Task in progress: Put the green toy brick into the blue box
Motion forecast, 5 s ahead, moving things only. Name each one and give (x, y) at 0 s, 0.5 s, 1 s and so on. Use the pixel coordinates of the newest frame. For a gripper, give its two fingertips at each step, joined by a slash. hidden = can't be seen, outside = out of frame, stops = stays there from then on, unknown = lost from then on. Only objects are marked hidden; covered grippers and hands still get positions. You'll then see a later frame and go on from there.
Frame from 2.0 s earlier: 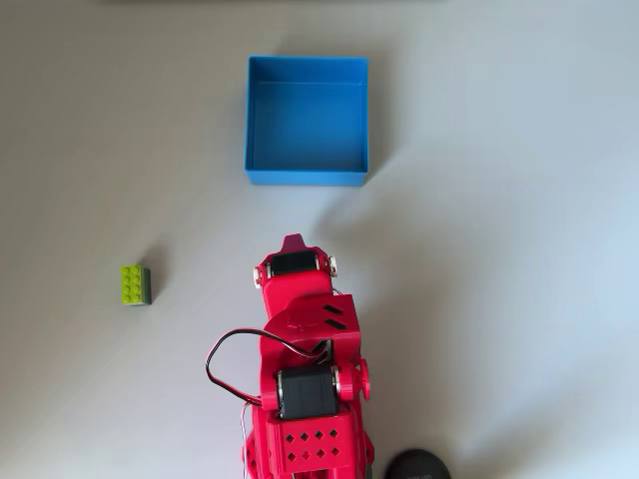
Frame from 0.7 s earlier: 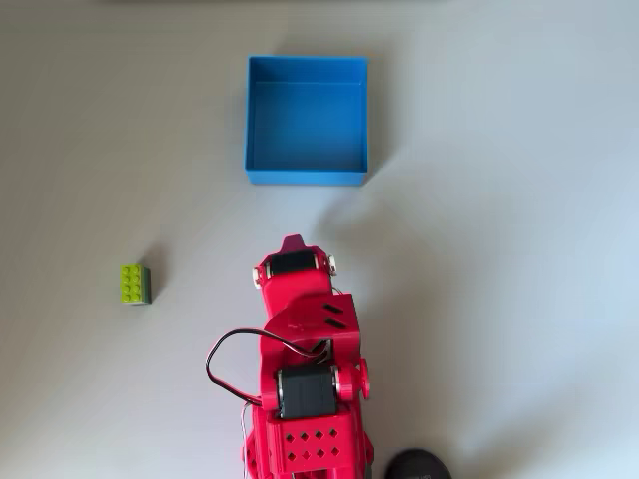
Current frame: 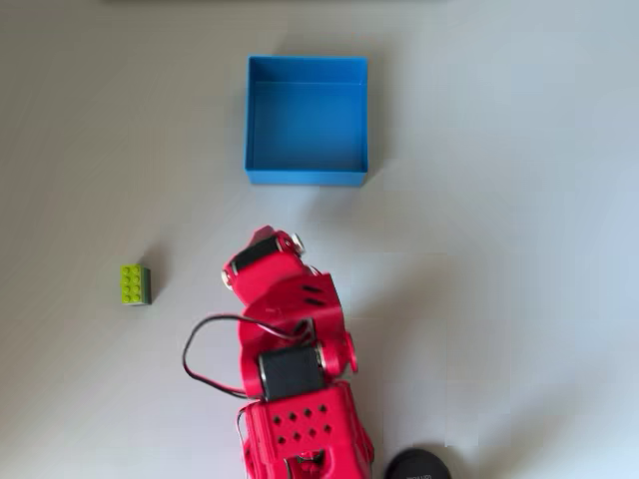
red robot gripper: (265, 230)/(270, 241) (232, 230)/(237, 242) (199, 231)/(205, 243) (171, 252)/(175, 274) (149, 249)/(152, 295) (145, 253)/(145, 307) (141, 251)/(141, 306) (135, 256)/(135, 304) (124, 266)/(125, 299) (115, 247)/(117, 280) (138, 209)/(143, 241)

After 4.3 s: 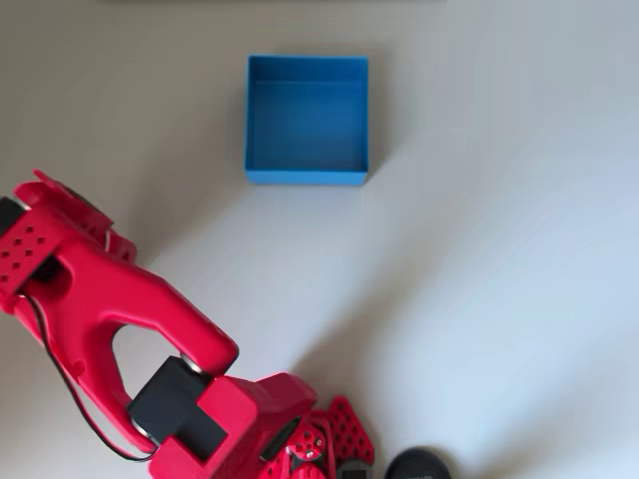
red robot gripper: (108, 259)/(109, 293) (131, 221)/(134, 254) (153, 183)/(160, 215) (184, 147)/(193, 178) (247, 117)/(256, 148) (298, 94)/(307, 125) (299, 94)/(307, 124) (300, 94)/(308, 123) (303, 90)/(310, 122) (298, 81)/(305, 122) (294, 70)/(301, 115)

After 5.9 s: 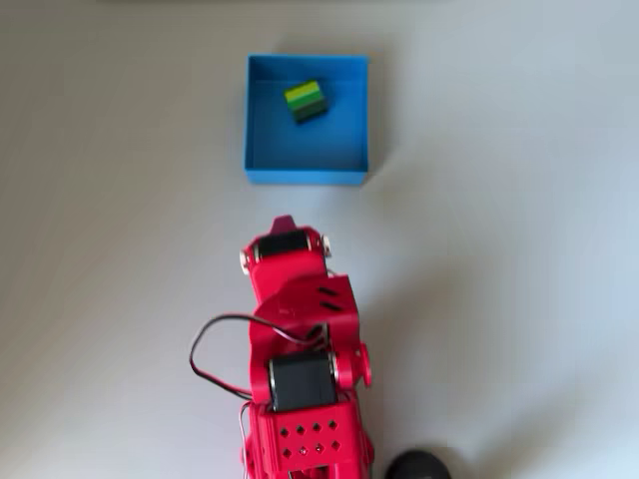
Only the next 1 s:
red robot gripper: (284, 218)/(287, 231) (291, 232)/(293, 243) (292, 235)/(294, 244)

